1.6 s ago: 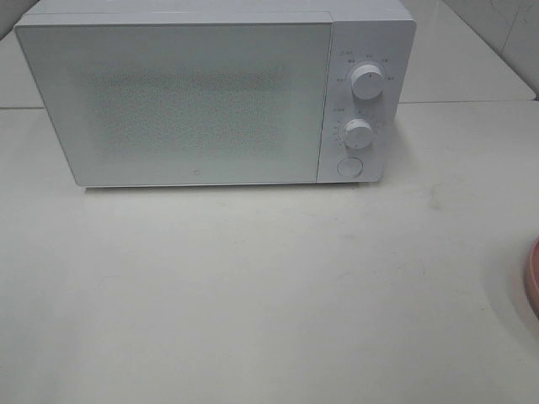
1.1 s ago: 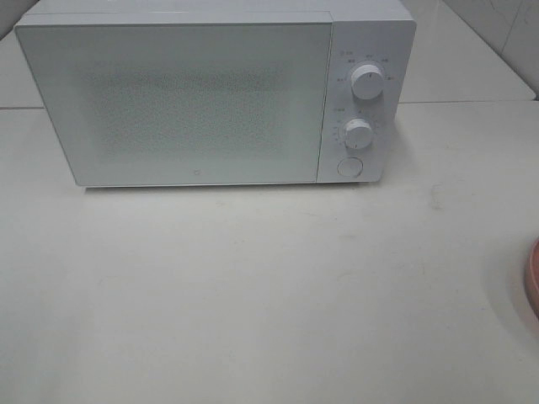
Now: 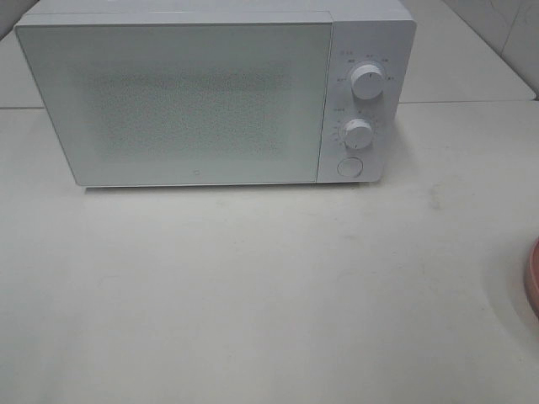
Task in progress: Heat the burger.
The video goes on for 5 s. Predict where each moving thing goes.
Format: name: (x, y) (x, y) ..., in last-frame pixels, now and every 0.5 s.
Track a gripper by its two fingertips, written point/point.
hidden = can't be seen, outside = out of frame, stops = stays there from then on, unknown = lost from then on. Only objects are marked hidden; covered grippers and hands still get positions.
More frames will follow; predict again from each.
black robot gripper: outside outside outside (526, 114)/(531, 116) (489, 122)/(494, 122) (445, 137)/(450, 136) (403, 158)/(409, 157) (377, 190)/(384, 189) (370, 195)/(376, 196) (378, 192)/(383, 195) (394, 189)/(397, 194)

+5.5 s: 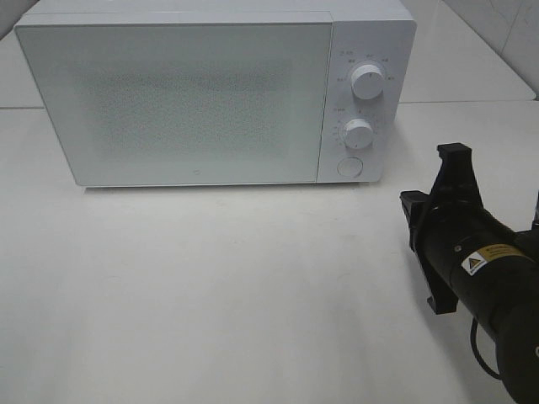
white microwave door: (185, 103) (185, 103) (185, 103) (185, 103) (185, 103) (185, 103) (185, 103) (185, 103) (180, 119) (147, 161) (120, 179)
black robot gripper: (403, 194)/(404, 199) (389, 199)/(390, 205) (368, 184)/(369, 189) (357, 174)/(357, 178) (354, 171)/(354, 175) (350, 168)/(350, 172) (349, 166)/(349, 171) (348, 165)/(348, 169) (346, 162)/(346, 167) stops

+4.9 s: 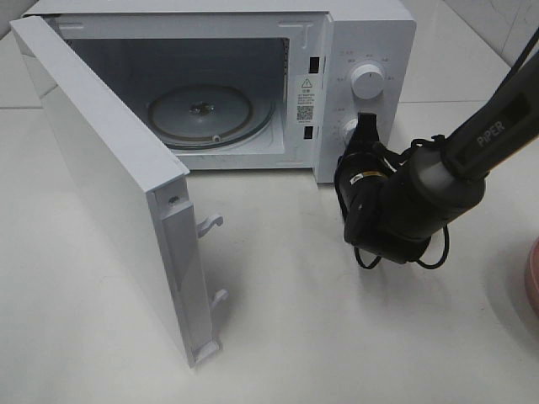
black robot gripper: (346, 162)/(346, 166) (336, 154)/(336, 159) (319, 189)/(317, 195) (316, 222)/(312, 228) (365, 248)/(361, 252) (414, 275)/(409, 276) (483, 279)/(475, 281) (537, 263)/(534, 266) (537, 270)/(526, 282) (537, 278)/(519, 297) (537, 288)/(518, 312)

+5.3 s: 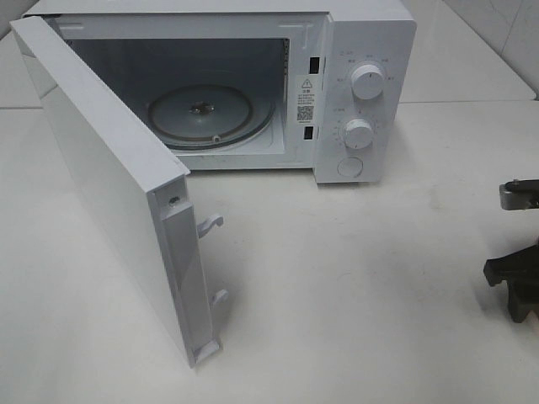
pink plate: (537, 282) (537, 282) (537, 282) hidden hidden hidden hidden hidden (523, 237) (483, 241) (431, 235)
burger: hidden hidden hidden hidden hidden hidden hidden hidden (532, 212) (489, 206) (422, 189)
black robot gripper: (537, 295)/(517, 321) (537, 297)/(528, 319) (537, 300)/(537, 318) (537, 301)/(537, 313) (537, 281)/(537, 290) (537, 284)/(537, 293) (537, 278)/(537, 287) (537, 272)/(537, 282) (535, 268)/(535, 278) (511, 269)/(510, 279) (466, 263)/(464, 273)

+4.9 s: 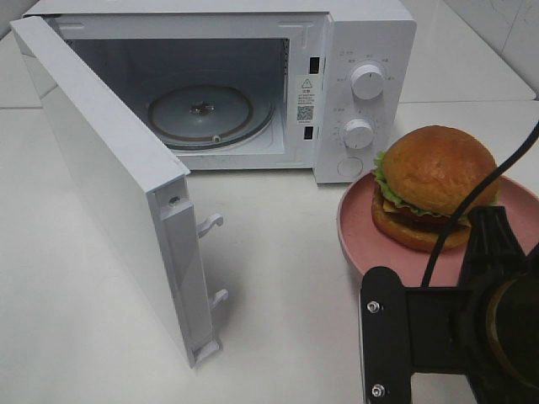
pink plate: (441, 234) (392, 240) (360, 233) (340, 221) (327, 216) (323, 194) (299, 190) (272, 171) (249, 155) (231, 149) (218, 139)
burger: (435, 189) (374, 191) (334, 185) (311, 177) (297, 178) (293, 156) (271, 152) (247, 134) (225, 120) (207, 119) (197, 110)
black robot gripper: (475, 262)/(473, 272) (430, 268)/(429, 278) (407, 260)/(405, 270) (399, 244)/(397, 254) (401, 234)/(398, 244) (401, 209)/(398, 219) (377, 204)/(374, 214) (344, 183)/(342, 192) (311, 163)/(309, 173) (280, 154)/(278, 163) (256, 143)/(254, 152)

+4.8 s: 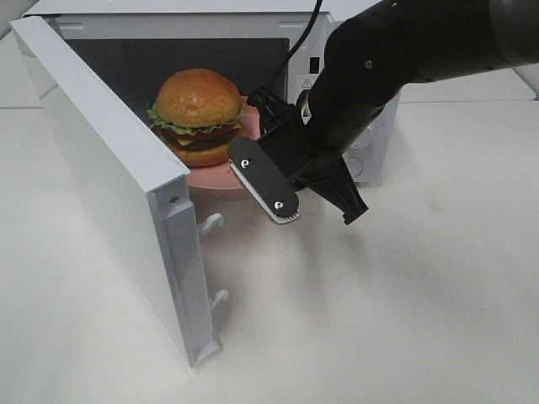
pink plate: (221, 145) (214, 130) (207, 116) (211, 114) (213, 113) (209, 109) stops
burger: (198, 117) (195, 100) (192, 82) (198, 78) (200, 78) (197, 77) stops
black robot gripper: (263, 148)/(261, 157) (246, 136)/(244, 144) (229, 123)/(227, 131) (226, 120)/(224, 128) (224, 118)/(223, 126) (218, 114)/(217, 124) (214, 110)/(215, 127) (212, 100)/(216, 138) (215, 91)/(227, 156) (234, 94)/(247, 172) (275, 92)/(286, 174)

